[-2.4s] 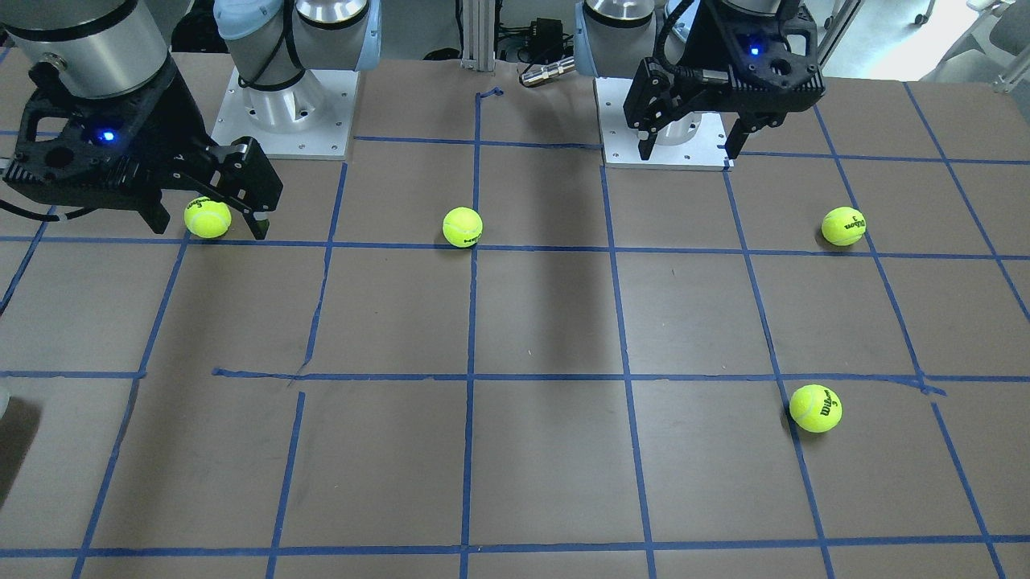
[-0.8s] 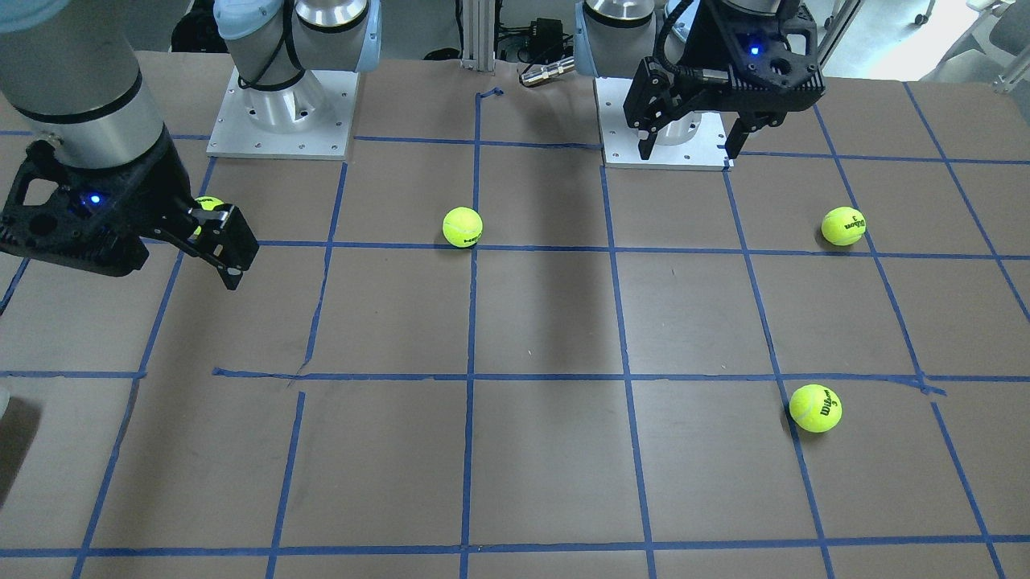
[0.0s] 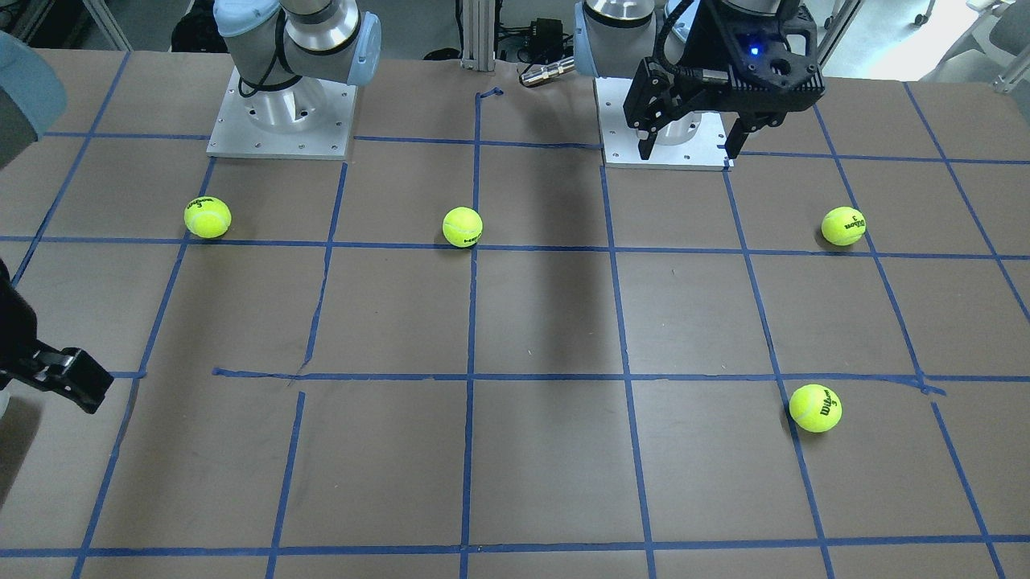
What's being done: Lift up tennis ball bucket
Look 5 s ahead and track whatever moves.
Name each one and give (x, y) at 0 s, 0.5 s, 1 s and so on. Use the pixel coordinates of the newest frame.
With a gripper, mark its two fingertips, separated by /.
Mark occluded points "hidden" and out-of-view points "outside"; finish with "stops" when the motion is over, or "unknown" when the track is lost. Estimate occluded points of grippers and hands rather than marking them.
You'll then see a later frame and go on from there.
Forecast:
robot's right gripper: (97, 404)/(13, 382) (9, 449)/outside outside outside outside outside outside outside outside outside (102, 507)/(39, 531)

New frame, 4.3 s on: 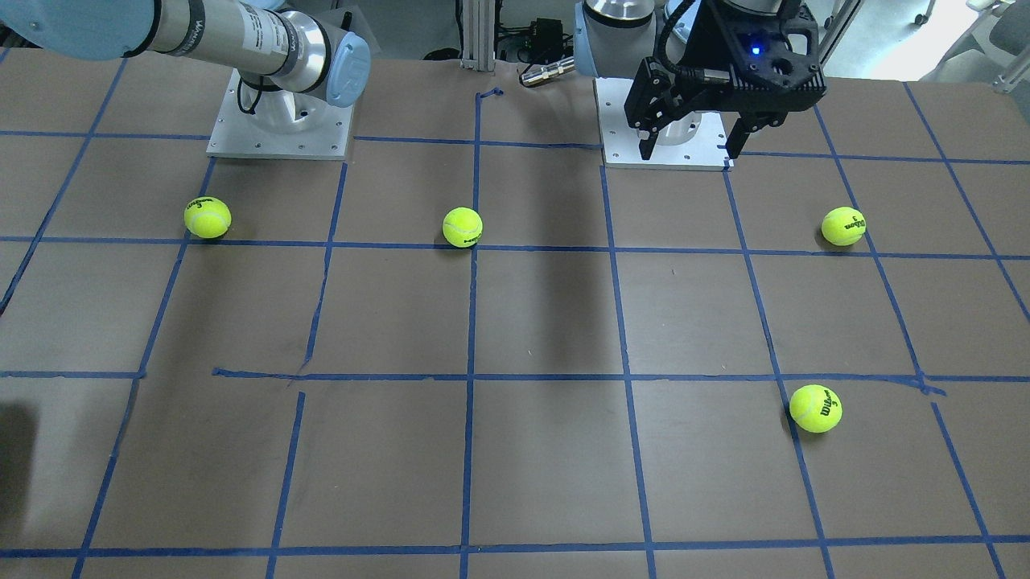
white and blue tennis ball can: hidden hidden (145, 448) (261, 430) (376, 409) (488, 385) (505, 385) (520, 386) (528, 388) stops
robot's left gripper: (726, 154)/(647, 156) (726, 154)/(647, 156) (726, 154)/(647, 156) (726, 154)/(647, 156) (726, 154)/(647, 156) (726, 154)/(647, 156) (726, 153)/(647, 155) (726, 153)/(647, 154) (726, 153)/(647, 154) (723, 156)/(644, 156) (707, 192)/(631, 191)
robot's right gripper: outside (41, 509)/outside (229, 490)/(171, 525) (353, 441)/(312, 485) (480, 413)/(466, 460) (552, 358)/(559, 398) (569, 359)/(577, 397) (577, 348)/(586, 394) (574, 351)/(575, 405) (518, 387)/(499, 447) (422, 359)/(373, 420)

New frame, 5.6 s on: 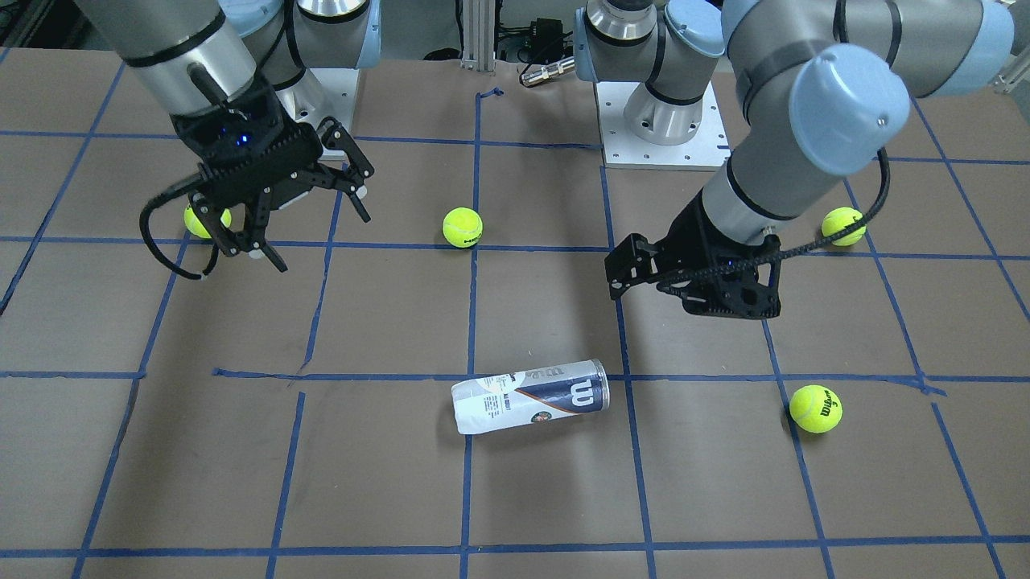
white and blue tennis ball can: (530, 397) (530, 397) (530, 397) (529, 398) (528, 399) (532, 402) (545, 409) (582, 423) (605, 431) (615, 434) (615, 434)
robot's left gripper: (681, 296)/(615, 291) (648, 371)/(597, 368) (613, 387)/(573, 384) (601, 384)/(573, 381) (580, 384)/(578, 384) (569, 380)/(569, 380) (554, 384)/(554, 384) (578, 390)/(578, 390) (579, 401)/(579, 401) (595, 407)/(561, 407) (624, 398)/(543, 396)
robot's right gripper: (365, 223)/(290, 268) (335, 177)/(252, 213) (329, 186)/(244, 216) (332, 186)/(248, 216) (332, 184)/(247, 214) (309, 172)/(221, 194) (296, 158)/(209, 173) stops

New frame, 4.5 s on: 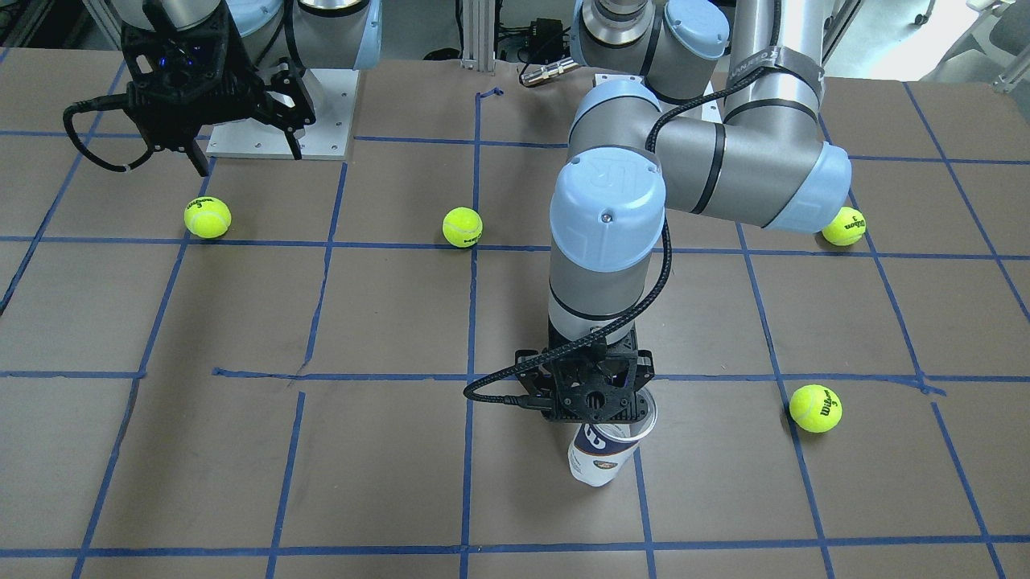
robot's left gripper: (592, 406)/(564, 406) (622, 401)/(544, 400) (644, 306)/(555, 302) (669, 225)/(586, 223) (728, 214)/(646, 211) (736, 210)/(654, 208) (738, 202)/(656, 200) (739, 192)/(657, 190) (746, 205)/(665, 204) (740, 245)/(661, 242) (723, 239)/(645, 234)
robot's right gripper: (295, 155)/(210, 171) (295, 156)/(210, 172) (295, 156)/(211, 171) (295, 156)/(210, 171) (295, 157)/(210, 172) (294, 158)/(209, 173) (274, 167)/(186, 175) stops

